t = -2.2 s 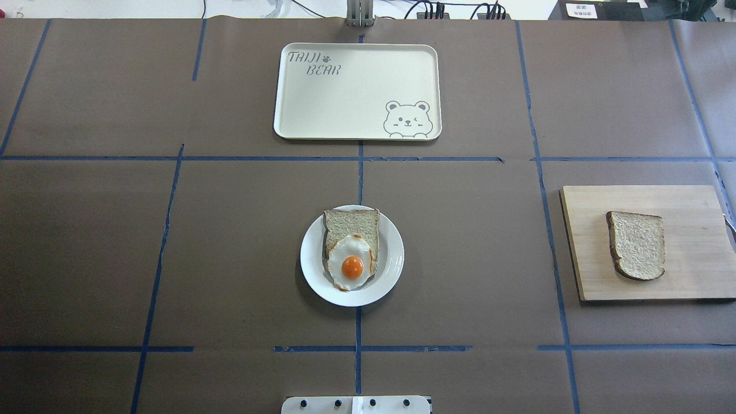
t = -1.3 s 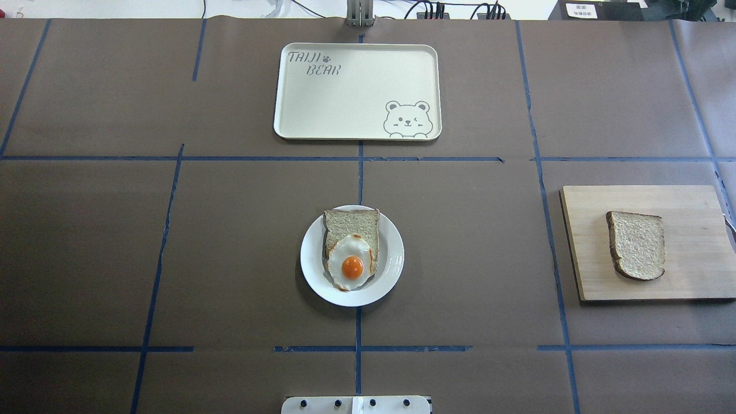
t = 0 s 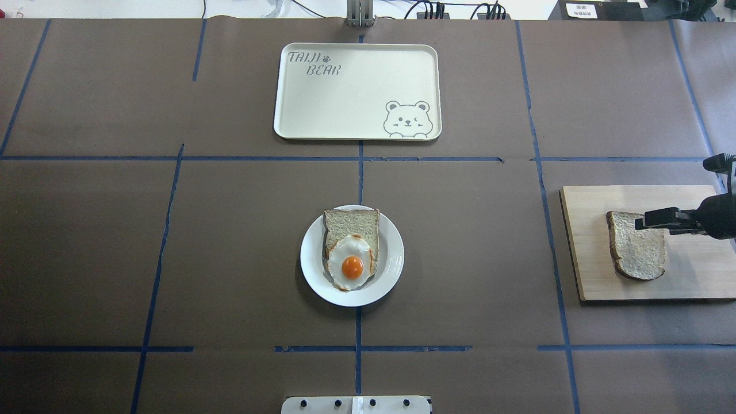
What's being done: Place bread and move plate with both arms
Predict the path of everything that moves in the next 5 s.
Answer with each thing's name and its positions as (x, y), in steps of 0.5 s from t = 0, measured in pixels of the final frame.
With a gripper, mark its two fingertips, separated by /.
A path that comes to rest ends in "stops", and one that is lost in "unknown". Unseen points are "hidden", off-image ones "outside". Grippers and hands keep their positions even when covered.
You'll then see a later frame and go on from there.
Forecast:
plain bread slice: (636, 245) (636, 245) (636, 245) (636, 245) (630, 246) (623, 248) (584, 243) (500, 230) (415, 217) (351, 216) (343, 234)
robot's right gripper: (633, 225)/(665, 229) (639, 233)/(669, 237) (643, 237)/(671, 241) (641, 240)/(666, 244) (646, 243)/(654, 244) (647, 242)/(649, 242) (624, 233)/(626, 233) (537, 188)/(539, 188) (425, 189)/(427, 189) (371, 208)/(373, 208) (362, 229)/(364, 229)

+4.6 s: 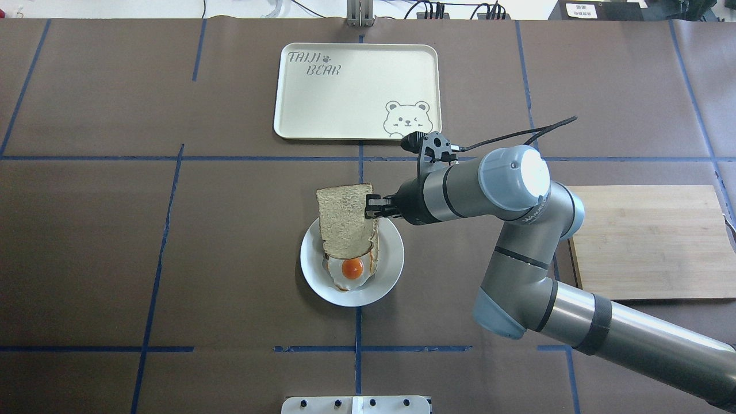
plain bread slice: (346, 221) (344, 237) (350, 242) stops
robot's left gripper: outside outside outside outside outside outside outside (14, 174)/(44, 172) (158, 204)/(190, 194) (260, 243)/(292, 229) (299, 263)/(318, 254)
robot's right gripper: (366, 214)/(368, 214) (363, 231)/(365, 231) (369, 234)/(371, 235) (369, 230)/(387, 232) (417, 193)/(456, 197) (548, 167)/(589, 160) (733, 189)/outside outside stops

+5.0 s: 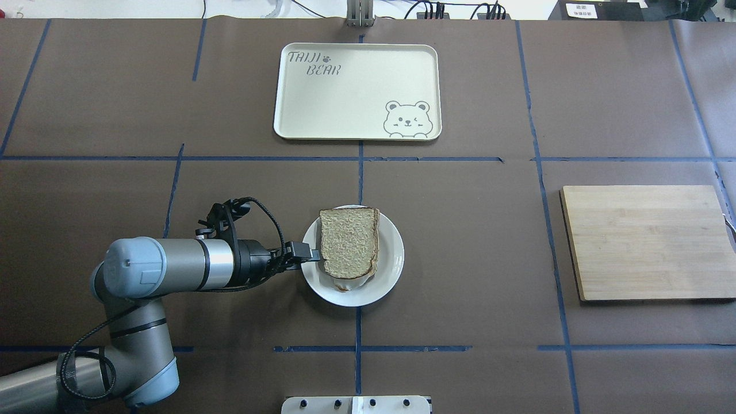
plain bread slice: (348, 243) (349, 243) (350, 242) (352, 235) (347, 209) (336, 154) (340, 110) (345, 67) stops
white round plate: (352, 255) (352, 255) (354, 255) (355, 249) (350, 224) (342, 171) (349, 125) (357, 79) stops
bread slice with fried egg: (351, 248) (351, 248) (352, 248) (353, 241) (349, 216) (339, 162) (345, 118) (350, 75) stops
robot's left gripper: (299, 263)/(318, 255) (303, 264)/(320, 256) (316, 260)/(321, 258) (318, 258)/(321, 256) (318, 236)/(320, 234) (303, 173)/(305, 172) (306, 111)/(307, 108) (330, 88)/(331, 85) (332, 97)/(337, 85) (300, 124)/(317, 90) (199, 115)/(223, 86)

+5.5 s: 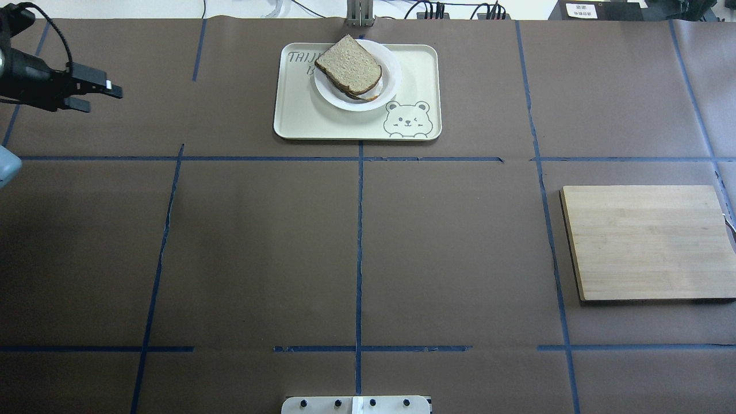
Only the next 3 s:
robot's left gripper: (83, 106)/(114, 93) outside/(8, 107) outside outside outside stops

